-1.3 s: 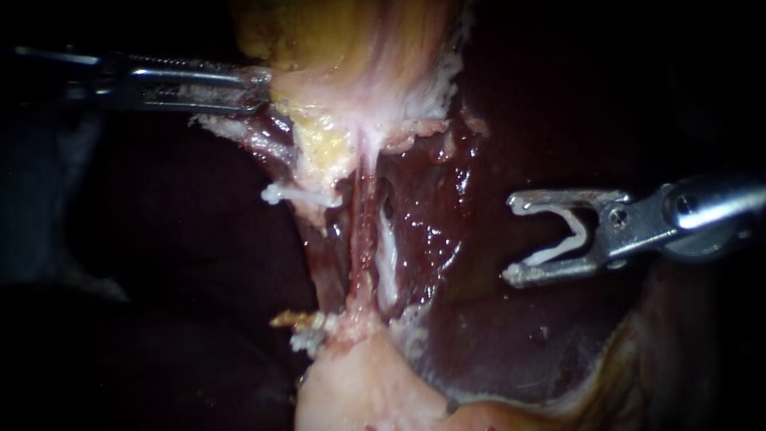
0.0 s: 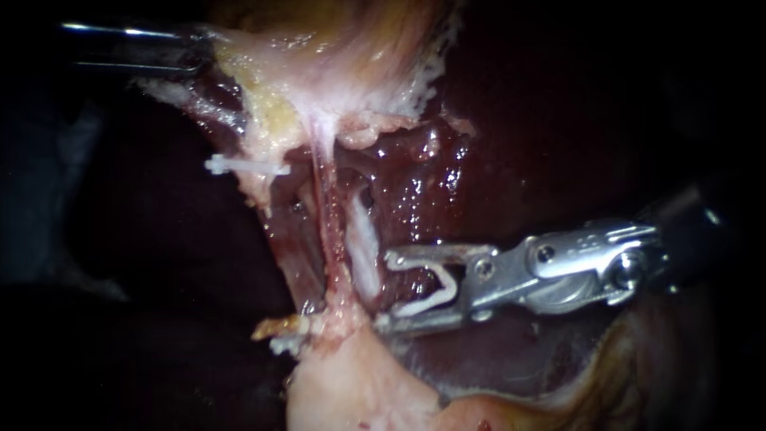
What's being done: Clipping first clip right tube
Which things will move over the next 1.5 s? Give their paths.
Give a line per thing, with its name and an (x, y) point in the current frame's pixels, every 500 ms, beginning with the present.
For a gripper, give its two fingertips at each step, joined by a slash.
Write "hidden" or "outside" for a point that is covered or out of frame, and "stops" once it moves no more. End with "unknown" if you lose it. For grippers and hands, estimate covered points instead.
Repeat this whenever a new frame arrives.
white surgical clip: (423, 285) (373, 287) (338, 298) (329, 315)
right gripper: (385, 257)/(376, 324) (339, 261)/(328, 325) (301, 274)/(294, 335) (288, 295)/(287, 356)

